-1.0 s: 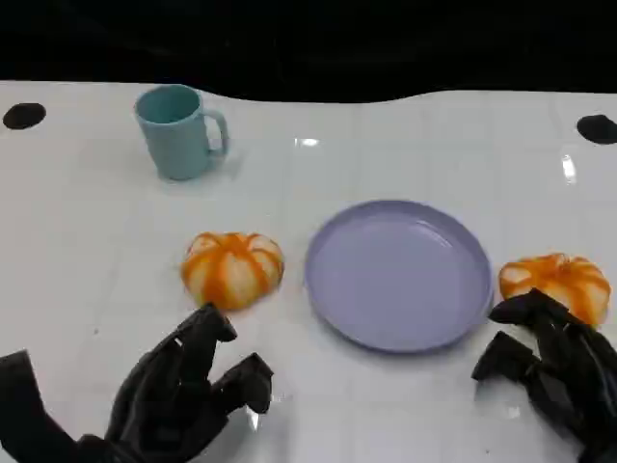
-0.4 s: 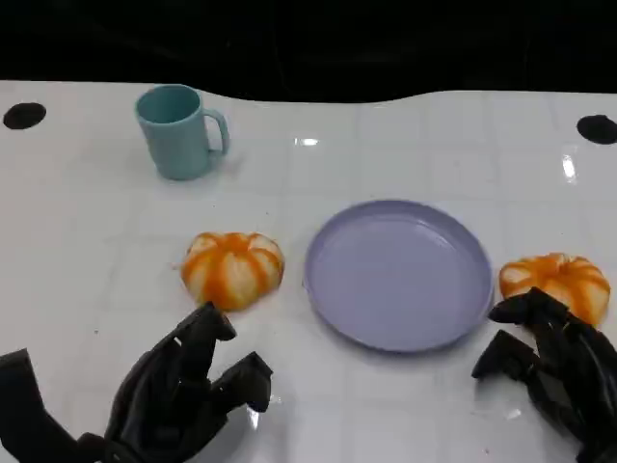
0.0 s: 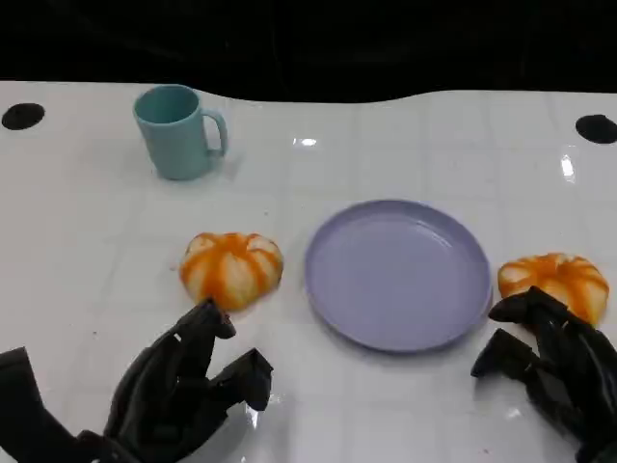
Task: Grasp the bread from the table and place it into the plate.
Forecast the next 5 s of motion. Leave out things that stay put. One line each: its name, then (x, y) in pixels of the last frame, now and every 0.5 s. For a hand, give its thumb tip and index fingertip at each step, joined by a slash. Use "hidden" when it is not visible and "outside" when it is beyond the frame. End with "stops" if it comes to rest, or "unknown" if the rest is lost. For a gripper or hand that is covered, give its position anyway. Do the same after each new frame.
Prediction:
orange-striped bread roll: (232, 270) (232, 270) (232, 270) (232, 270) (232, 270) (232, 270) (234, 265) (244, 239) (254, 214) (280, 205) (333, 220)
left black robot hand: (258, 405)/(231, 334) (292, 338)/(268, 267) (264, 341)/(279, 231) (245, 318)/(275, 201) (239, 313)/(285, 204) (236, 310)/(283, 219) (233, 300)/(268, 236) (240, 276)/(272, 215) (246, 253)/(276, 193) (271, 244)/(300, 187) (321, 258)/(355, 203)

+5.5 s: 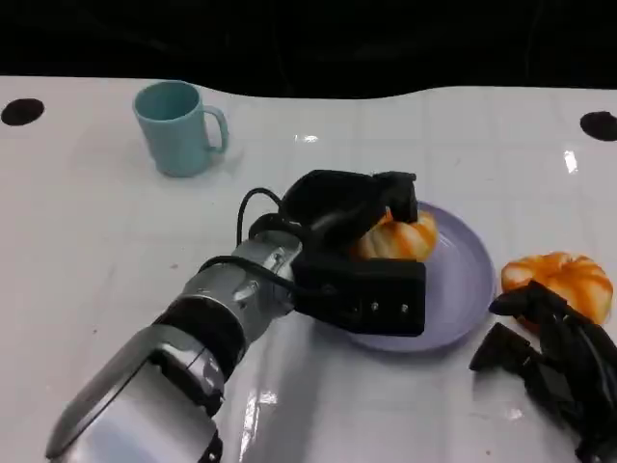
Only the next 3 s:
orange-striped bread roll: (386, 235) (385, 277) (385, 294) stops
left black robot hand: (371, 272)/(409, 219) (374, 270)/(418, 200) (367, 260)/(409, 181) (354, 245)/(387, 161) (330, 290)/(341, 212) (303, 351)/(289, 279) (281, 399)/(247, 334)

